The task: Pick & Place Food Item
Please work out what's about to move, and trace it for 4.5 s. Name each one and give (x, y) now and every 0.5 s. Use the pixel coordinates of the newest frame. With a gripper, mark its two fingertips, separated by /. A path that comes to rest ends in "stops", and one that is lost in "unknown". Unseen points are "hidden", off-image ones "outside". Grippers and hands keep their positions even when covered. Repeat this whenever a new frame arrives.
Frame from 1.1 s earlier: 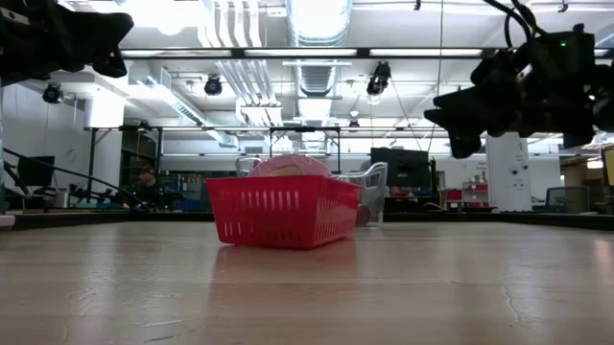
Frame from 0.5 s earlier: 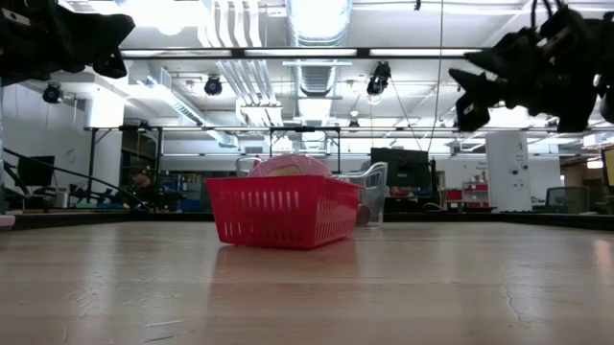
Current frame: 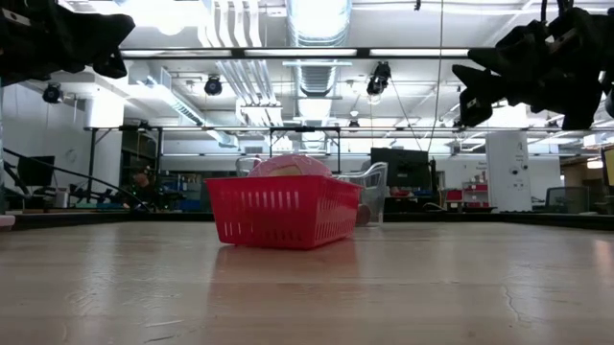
robot's right gripper: (465, 56)/(452, 68) (462, 72)/(452, 84) (470, 67)/(461, 78) (482, 60)/(471, 72) (520, 35)/(504, 50) (527, 22)/(510, 38) stops

